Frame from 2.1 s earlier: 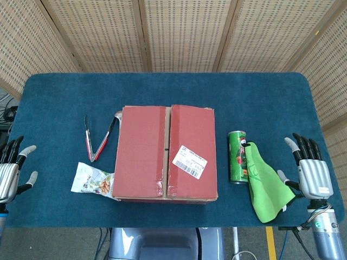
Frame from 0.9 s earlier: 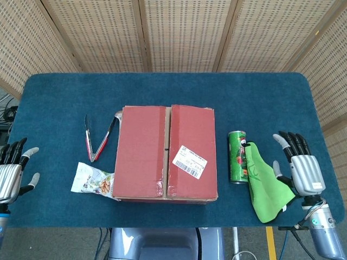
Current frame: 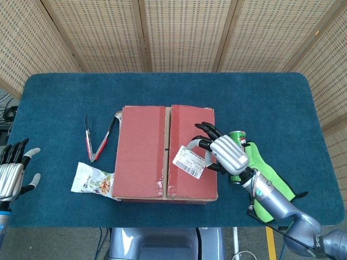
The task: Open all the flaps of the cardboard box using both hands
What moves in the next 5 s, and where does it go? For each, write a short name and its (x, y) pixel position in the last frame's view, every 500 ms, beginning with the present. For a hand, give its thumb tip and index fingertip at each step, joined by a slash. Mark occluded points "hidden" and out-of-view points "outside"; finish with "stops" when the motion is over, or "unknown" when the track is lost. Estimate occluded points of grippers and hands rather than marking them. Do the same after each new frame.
red cardboard box: (166, 154) (166, 154) (166, 154) (166, 154) (166, 154) (166, 153) (166, 152) (166, 152) (181, 151) (180, 155) (180, 155)
left robot hand: (38, 174)/(40, 149) (38, 174)/(39, 150) (37, 175)/(37, 151) (37, 175)/(37, 151) (39, 175)/(40, 151) (39, 175)/(40, 151) (41, 175)/(42, 151) (42, 175)/(43, 151) (43, 175)/(45, 150) (46, 173)/(48, 147) (57, 170)/(63, 141)
right robot hand: (208, 153)/(188, 148) (191, 155)/(168, 152) (178, 154)/(161, 151) (177, 151)/(162, 150) (181, 148)/(167, 148) (187, 145)/(171, 143) (200, 139)/(183, 136) (222, 128)/(204, 123) (247, 121)/(229, 115) (256, 124)/(239, 117) (262, 129)/(246, 114)

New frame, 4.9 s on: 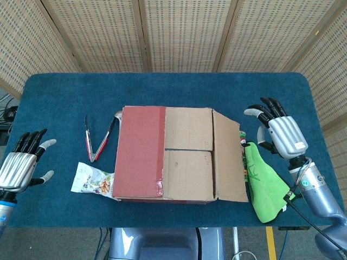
left robot hand: (53, 172)/(56, 141) (76, 164)/(89, 141) (104, 165)/(122, 143) (134, 173)/(153, 148) (158, 178)/(172, 154) (166, 177)/(174, 158) (167, 175)/(170, 158) (166, 173)/(167, 157) (166, 171)/(165, 156) (164, 168)/(162, 150) (155, 165)/(149, 148)
right robot hand: (261, 127)/(245, 112) (265, 138)/(251, 121) (270, 148)/(259, 130) (276, 154)/(266, 136) (280, 156)/(271, 138) (282, 157)/(272, 138) (282, 156)/(273, 138) stops

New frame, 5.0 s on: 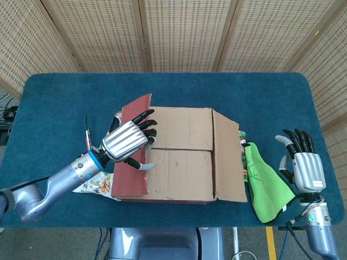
red cardboard box: (179, 153) (179, 152) (177, 151) (164, 151) (158, 153) (164, 155) stops
left robot hand: (155, 165)/(149, 148) (138, 160)/(131, 148) (122, 162)/(111, 148) (101, 163)/(89, 149) (88, 160)/(81, 141) (95, 155)/(99, 124) (113, 151)/(123, 116) (130, 150)/(141, 115) (135, 149)/(146, 113) (136, 142)/(146, 103) (132, 122)/(137, 80)
right robot hand: (285, 155)/(275, 137) (284, 155)/(274, 137) (281, 155)/(271, 136) (279, 155)/(269, 137) (278, 156)/(268, 138) (280, 157)/(270, 139) (282, 156)/(272, 138) (284, 156)/(274, 138) (285, 156)/(276, 138) stops

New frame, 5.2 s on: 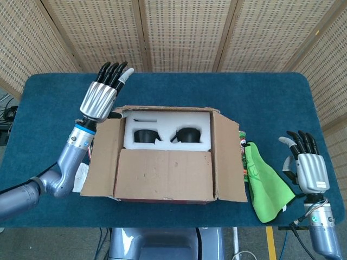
red cardboard box: (165, 155) (165, 143) (165, 148) stops
left robot hand: (130, 112)/(133, 69) (128, 94)/(129, 53) (133, 99)/(134, 67) (137, 120)/(136, 97) (140, 140)/(135, 125) (141, 153)/(135, 141) (142, 160)/(136, 148) (141, 162)/(137, 149) (140, 164)/(139, 152) (135, 176)/(140, 165) (126, 199)/(136, 191)

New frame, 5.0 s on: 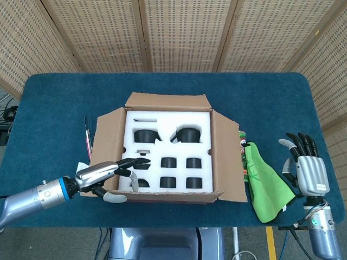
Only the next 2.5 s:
red cardboard box: (165, 150) (165, 156) (165, 163) stops
left robot hand: (126, 199)/(136, 191) (123, 215)/(134, 207) (122, 218)/(132, 208) (116, 208)/(124, 193) (102, 185)/(106, 163) (88, 170)/(91, 145)
right robot hand: (288, 159)/(279, 141) (288, 159)/(279, 141) (289, 159)/(279, 141) (290, 159)/(281, 140) (294, 158)/(285, 139) (298, 158)/(289, 138)

